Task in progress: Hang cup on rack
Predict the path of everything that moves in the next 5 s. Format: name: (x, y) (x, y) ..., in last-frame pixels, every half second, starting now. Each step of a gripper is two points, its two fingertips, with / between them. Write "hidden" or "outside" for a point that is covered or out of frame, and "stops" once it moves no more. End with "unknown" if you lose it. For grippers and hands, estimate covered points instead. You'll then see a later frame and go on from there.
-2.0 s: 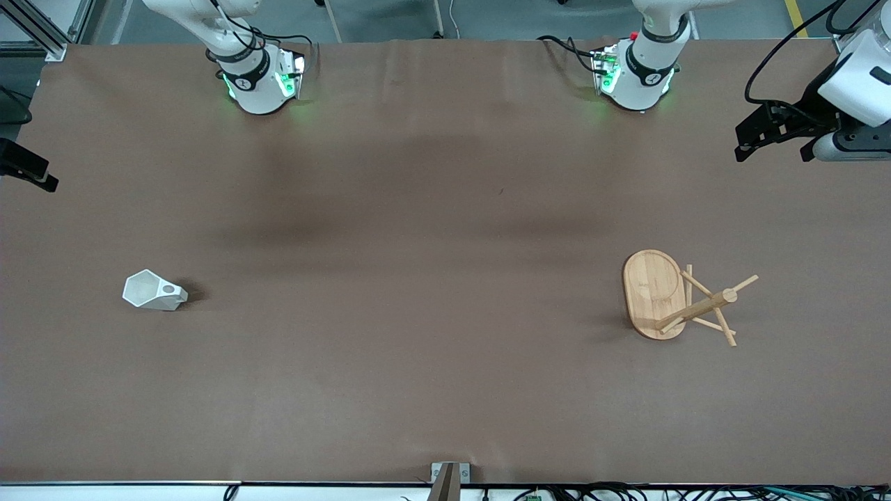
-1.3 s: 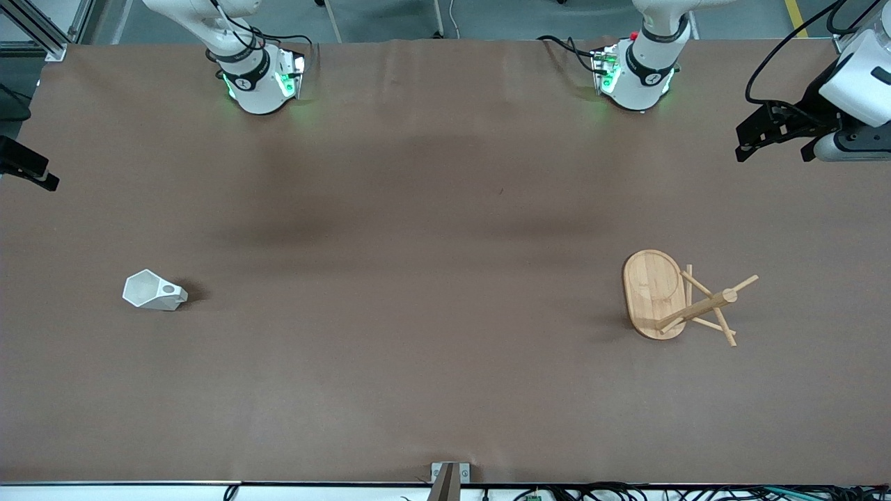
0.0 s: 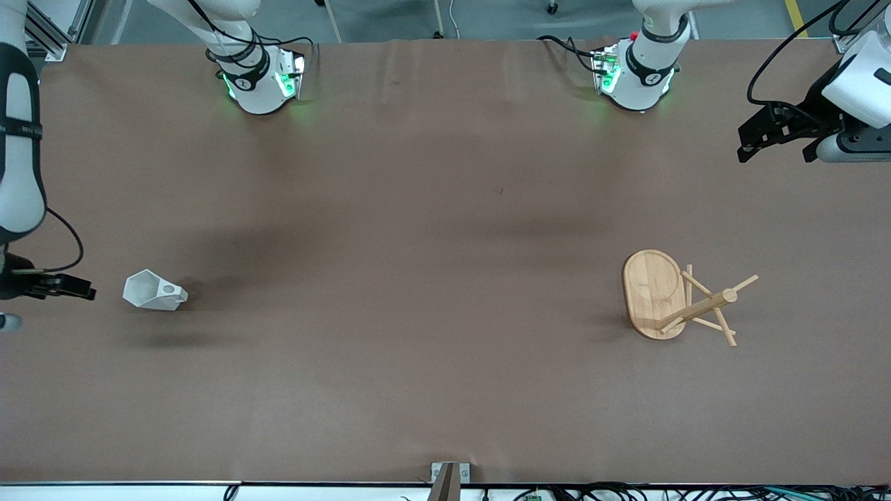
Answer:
white faceted cup: (153, 291) (153, 291) (153, 291) (153, 291) (167, 283) (192, 274) (290, 256) (386, 230) (452, 193) (473, 173) (474, 163)
robot's left gripper: (743, 158)/(803, 157) (743, 158)/(803, 157) (744, 158)/(804, 157) (746, 158)/(806, 157) (745, 160)/(805, 159) (741, 161)/(801, 161) (645, 154)/(700, 172) (556, 127)/(600, 163) (505, 121)/(541, 165) (484, 123)/(512, 169) (486, 134)/(506, 182)
robot's right gripper: (46, 293)/(90, 294) (91, 293)/(130, 289) (106, 291)/(140, 286) (124, 290)/(139, 288) (134, 287)/(135, 287) (161, 281)/(163, 280) (272, 264)/(274, 263) (367, 240)/(368, 239) (432, 203)/(433, 202) (454, 185)/(455, 184) (453, 176)/(454, 175)

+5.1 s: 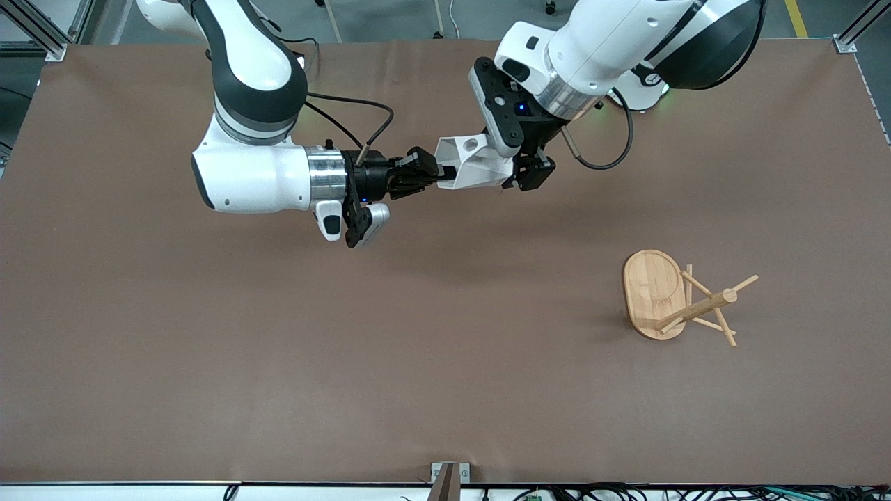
white faceted cup: (473, 161) (470, 156) (466, 154) (472, 163) (495, 189) (551, 226) (598, 247) (621, 257) (630, 266) (644, 267) (658, 269)
robot's left gripper: (488, 135)/(506, 183) (486, 135)/(503, 182) (485, 142)/(497, 176) (488, 145)/(501, 179) (507, 165)/(529, 196) (557, 199)/(584, 224) (595, 215)/(623, 234) (621, 225)/(649, 241) (627, 235)/(654, 252) (645, 236)/(671, 253) (657, 236)/(683, 253)
robot's right gripper: (453, 174)/(454, 173) (451, 169)/(452, 168) (449, 169)/(450, 168) (438, 180)/(449, 164) (326, 235)/(354, 210) (210, 255)/(246, 234) (65, 258)/(121, 245) outside/(50, 231) outside/(45, 193) outside/(50, 179) outside/(57, 175)

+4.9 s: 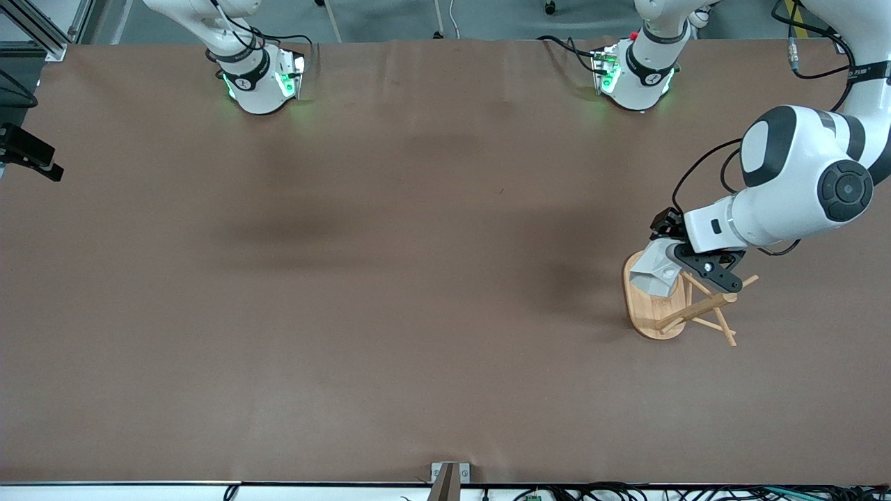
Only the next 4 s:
white faceted cup: (656, 269) (665, 272) (672, 281) (681, 303) stops
robot's left gripper: (655, 236)/(681, 253) (663, 238)/(689, 255) (668, 249)/(693, 266) (672, 253)/(708, 276) (704, 254)/(749, 273) (745, 250)/(801, 261) (770, 227)/(835, 238) (782, 177)/(850, 184) (755, 148)/(817, 153)

